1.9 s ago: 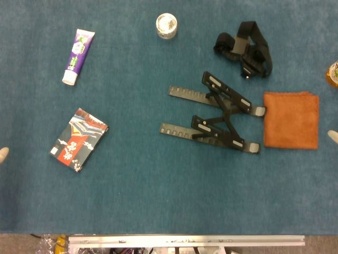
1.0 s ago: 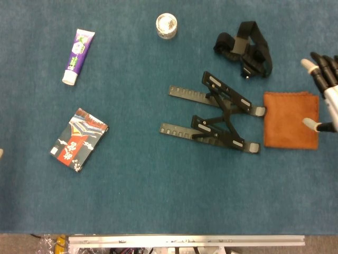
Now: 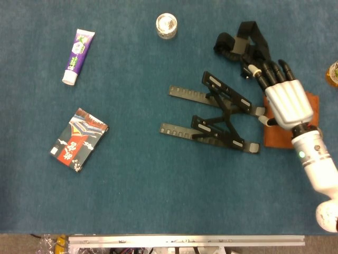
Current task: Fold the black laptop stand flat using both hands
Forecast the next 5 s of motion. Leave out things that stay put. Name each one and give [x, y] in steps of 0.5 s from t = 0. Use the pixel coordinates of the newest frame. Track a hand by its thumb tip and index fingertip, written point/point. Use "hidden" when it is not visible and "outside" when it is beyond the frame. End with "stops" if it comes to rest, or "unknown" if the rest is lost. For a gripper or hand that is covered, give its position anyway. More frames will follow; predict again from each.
black folding laptop stand: [217, 114] [217, 114] [216, 114] [213, 107] [207, 96] [206, 96] [206, 96] [206, 96] [206, 96] [206, 95] [211, 94]
right robot hand: [260, 117]/[250, 67] [247, 117]/[238, 68] [239, 115]/[234, 64] [230, 105]/[226, 52] [223, 94]/[216, 41] [229, 101]/[221, 45] [222, 129]/[207, 68] [195, 162]/[167, 105] [177, 182]/[142, 132] [181, 161]/[150, 117] [199, 142]/[176, 95]

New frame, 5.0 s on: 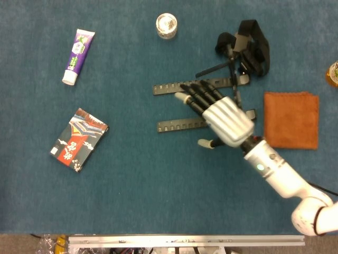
black folding laptop stand: [211, 94] [223, 95] [224, 97] [225, 98] [228, 101] stops
right robot hand: [199, 142]/[176, 95] [226, 139]/[209, 88] [221, 152]/[202, 103] [227, 156]/[206, 109] [234, 155]/[214, 107] [203, 145]/[184, 95] [197, 131]/[181, 81] [204, 129]/[192, 80] [208, 127]/[199, 80] [211, 125]/[203, 77] [212, 126]/[204, 76]

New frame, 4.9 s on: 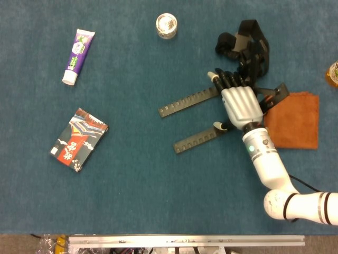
black folding laptop stand: [228, 101] [228, 101] [228, 101] [228, 101] [228, 101] [226, 101] [219, 106] [210, 114] stops
left robot hand: outside outside outside outside outside outside outside outside [7, 146]/[0, 87] [13, 149]/[5, 89] [28, 151]/[24, 92]
right robot hand: [215, 124]/[209, 74] [199, 135]/[184, 84] [199, 140]/[179, 84] [234, 128]/[224, 66] [260, 131]/[255, 68] [255, 140]/[248, 78] [235, 154]/[221, 93] [221, 161]/[200, 103] [237, 150]/[213, 97] [231, 145]/[205, 96] [217, 144]/[190, 98]

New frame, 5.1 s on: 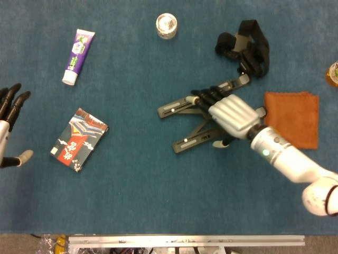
black folding laptop stand: [210, 114] [210, 114] [208, 110] [209, 101] [209, 99] [209, 99] [208, 102] [208, 103] [207, 104] [203, 113] [195, 128]
left robot hand: [31, 152]/[29, 93] [22, 153]/[17, 94] [16, 152]/[10, 93] [10, 154]/[2, 94] [9, 155]/[1, 96] [11, 155]/[3, 96] [12, 156]/[5, 97] [18, 156]/[16, 97] [14, 156]/[11, 98] [15, 158]/[13, 99] [15, 161]/[15, 103]
right robot hand: [214, 144]/[187, 98] [187, 150]/[157, 109] [173, 145]/[143, 104] [172, 130]/[149, 84] [200, 117]/[191, 66] [213, 112]/[211, 63] [213, 124]/[208, 75] [217, 123]/[213, 73] [209, 121]/[205, 73] [207, 135]/[200, 86] [204, 148]/[197, 99]

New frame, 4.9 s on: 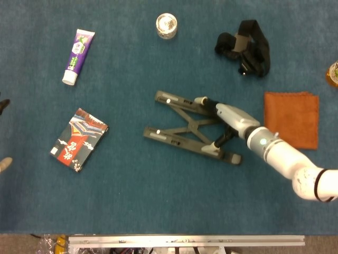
black folding laptop stand: [196, 127] [193, 132] [192, 134] [192, 134] [192, 134] [192, 134] [192, 134] [192, 134] [192, 134] [190, 136] [187, 139]
left robot hand: [11, 159]/[8, 101] [35, 169]/[42, 113] [69, 175]/[87, 124] [105, 171]/[129, 125] [125, 164]/[149, 119] [137, 159]/[159, 114] [143, 156]/[162, 111] [149, 155]/[166, 109] [152, 152]/[168, 106] [153, 150]/[168, 103] [154, 149]/[168, 102]
right robot hand: [203, 149]/[195, 100] [210, 144]/[203, 94] [213, 145]/[208, 93] [210, 150]/[204, 100] [204, 153]/[199, 104] [199, 154]/[195, 105] [197, 152]/[193, 103] [195, 151]/[191, 103] [192, 153]/[189, 105] [189, 155]/[185, 107] [184, 162]/[178, 113]

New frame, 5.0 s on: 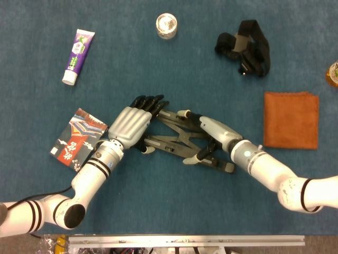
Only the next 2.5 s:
black folding laptop stand: [187, 139] [185, 144] [184, 146] stops
left robot hand: [154, 149]/[168, 102] [154, 149]/[167, 102] [151, 146]/[164, 99] [136, 135]/[146, 86] [93, 113]/[93, 59] [54, 104]/[44, 46]
right robot hand: [184, 161]/[178, 113] [178, 170]/[170, 121] [177, 171]/[168, 120] [191, 161]/[181, 108] [236, 136]/[233, 77] [274, 124]/[280, 63]

